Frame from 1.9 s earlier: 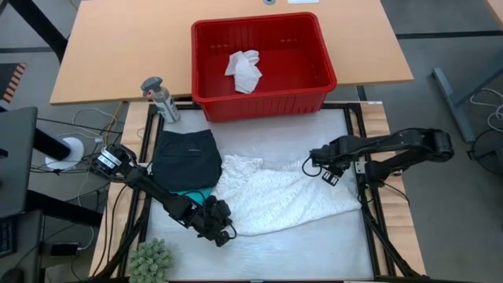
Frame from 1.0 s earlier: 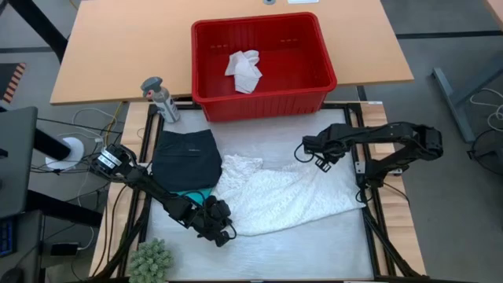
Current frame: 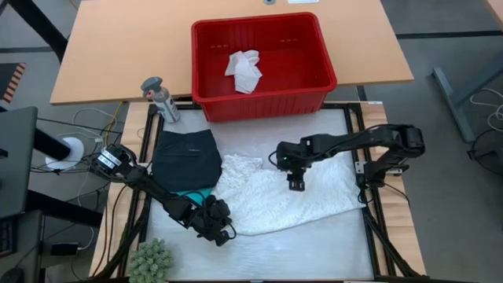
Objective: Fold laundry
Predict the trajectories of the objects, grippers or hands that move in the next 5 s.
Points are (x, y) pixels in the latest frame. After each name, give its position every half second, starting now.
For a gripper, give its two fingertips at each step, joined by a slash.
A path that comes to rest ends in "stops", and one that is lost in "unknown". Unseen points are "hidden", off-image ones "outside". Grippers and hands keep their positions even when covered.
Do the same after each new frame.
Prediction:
robot's right gripper: (287, 180)/(287, 171) (286, 176)/(286, 172) (284, 179)/(283, 171) (283, 179)/(282, 170) (282, 173)/(282, 173) (281, 166)/(281, 162) (265, 143)/(266, 133) (235, 159)/(235, 148) (235, 166)/(234, 157) (237, 157)/(237, 156) (237, 156)/(237, 155)

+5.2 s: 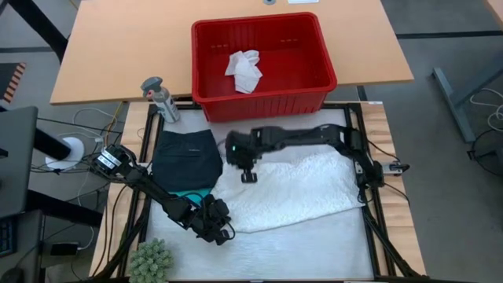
robot's right gripper: (237, 168)/(237, 167) (244, 194)/(244, 193) (249, 209)/(248, 203) (265, 217)/(261, 208) (248, 191)/(245, 181) (242, 177)/(240, 170) (260, 190)/(258, 182) (276, 197)/(275, 189) (252, 185)/(251, 177) (251, 192)/(249, 185) (256, 183)/(256, 183)

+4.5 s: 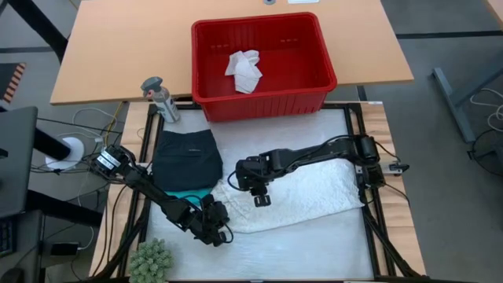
robot's right gripper: (251, 192)/(249, 185) (256, 183)/(256, 183) (271, 182)/(271, 181) (275, 196)/(274, 190) (257, 213)/(252, 203) (253, 215)/(248, 206) (253, 211)/(251, 208) (244, 212)/(244, 212) (250, 224)/(248, 218) (260, 207)/(258, 200) (261, 185)/(261, 184)

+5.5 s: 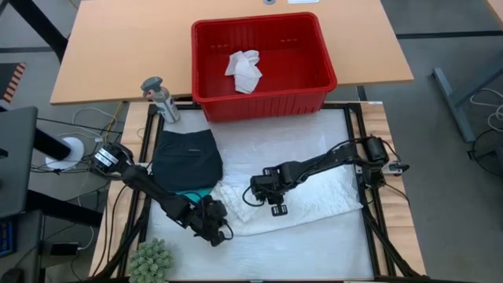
robot's left gripper: (225, 220)/(225, 220) (233, 187)/(233, 187) (248, 203)/(248, 203) (239, 209)/(239, 209) (237, 211)/(237, 211) (235, 211)/(235, 211) (239, 204)/(239, 205) (199, 205)/(201, 209) (193, 209)/(195, 215) (194, 207)/(200, 217) (191, 204)/(199, 213)
robot's right gripper: (270, 200)/(269, 194) (269, 202)/(268, 197) (276, 196)/(275, 190) (280, 178)/(280, 175) (292, 173)/(292, 170) (295, 163)/(296, 160) (291, 177)/(290, 173) (273, 187)/(272, 176) (259, 194)/(257, 182) (261, 194)/(259, 182) (264, 195)/(262, 183)

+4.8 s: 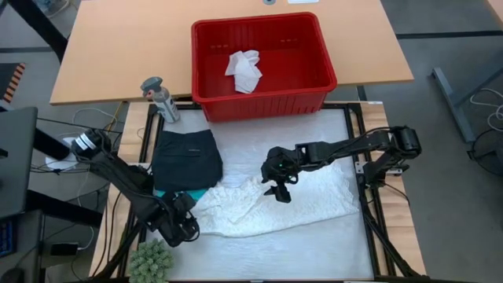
white lace top: (277, 200) (279, 201) (281, 202) (280, 206) (279, 209) (277, 208) (274, 208) (271, 209) (270, 210) (273, 211) (277, 208)
robot's left gripper: (190, 208)/(197, 218) (196, 205)/(204, 213) (206, 221)/(207, 222) (206, 237)/(206, 237) (207, 244)/(207, 244) (210, 239)/(210, 239) (215, 214)/(215, 214) (216, 215)/(216, 215) (213, 220)/(213, 220) (222, 221)/(222, 221) (242, 224)/(242, 224)
robot's right gripper: (264, 195)/(262, 183) (267, 196)/(265, 184) (267, 195)/(265, 186) (254, 190)/(253, 185) (249, 208)/(249, 208) (248, 217)/(248, 217) (237, 218)/(237, 218) (229, 224)/(229, 222) (247, 215)/(246, 212) (267, 189)/(267, 186) (275, 192)/(275, 189)

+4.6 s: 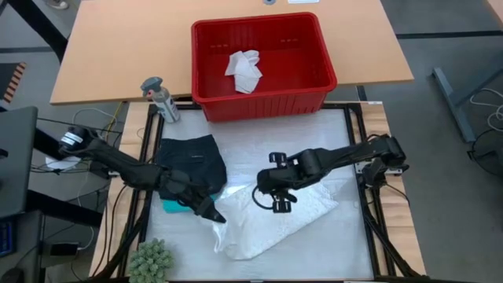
white lace top: (273, 211) (277, 207) (281, 203) (285, 200) stops
robot's left gripper: (226, 221)/(226, 221) (246, 226)/(246, 226) (273, 218)/(273, 218) (279, 202)/(281, 205) (282, 192)/(284, 198) (258, 188)/(255, 192) (221, 167)/(220, 175) (224, 185)/(225, 195) (234, 204)/(234, 214) (242, 211)/(241, 221) (243, 214)/(246, 222)
robot's right gripper: (269, 189)/(269, 185) (276, 192)/(276, 189) (280, 194)/(281, 191) (282, 199)/(283, 196) (283, 199)/(284, 196) (284, 209)/(284, 206) (262, 197)/(262, 194) (272, 199)/(273, 196) (260, 194)/(260, 192) (250, 198)/(250, 197) (262, 194)/(263, 193)

